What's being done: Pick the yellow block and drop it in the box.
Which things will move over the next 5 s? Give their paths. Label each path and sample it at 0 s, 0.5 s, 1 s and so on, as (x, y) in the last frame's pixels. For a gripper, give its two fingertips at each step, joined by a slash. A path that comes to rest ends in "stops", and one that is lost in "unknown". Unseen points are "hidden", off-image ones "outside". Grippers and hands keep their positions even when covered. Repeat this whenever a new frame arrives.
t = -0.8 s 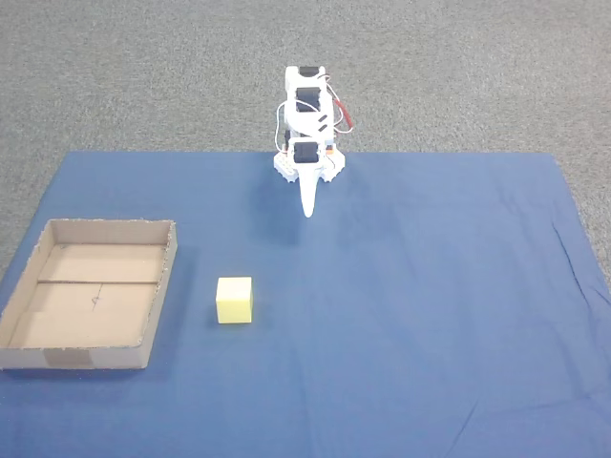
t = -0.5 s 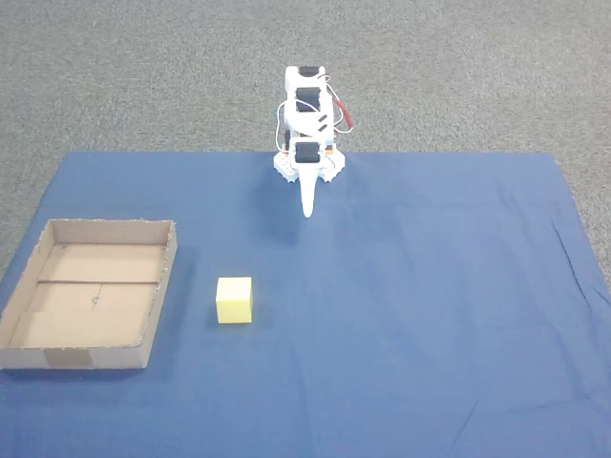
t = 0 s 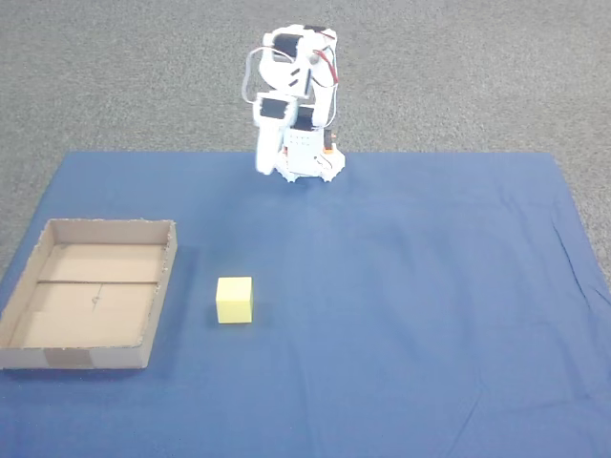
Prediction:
yellow block: (234, 300) (234, 300) (235, 298) (219, 244) (141, 186) (95, 195) (94, 233) (92, 272) (92, 280) stops
white robot gripper: (261, 172)/(268, 174) (198, 255)/(210, 241) (217, 291)/(228, 277) (209, 248)/(221, 238) (126, 182)/(147, 181) (128, 175)/(147, 175) (210, 194)/(220, 191) (292, 212)/(294, 207) (310, 215)/(310, 209) stops

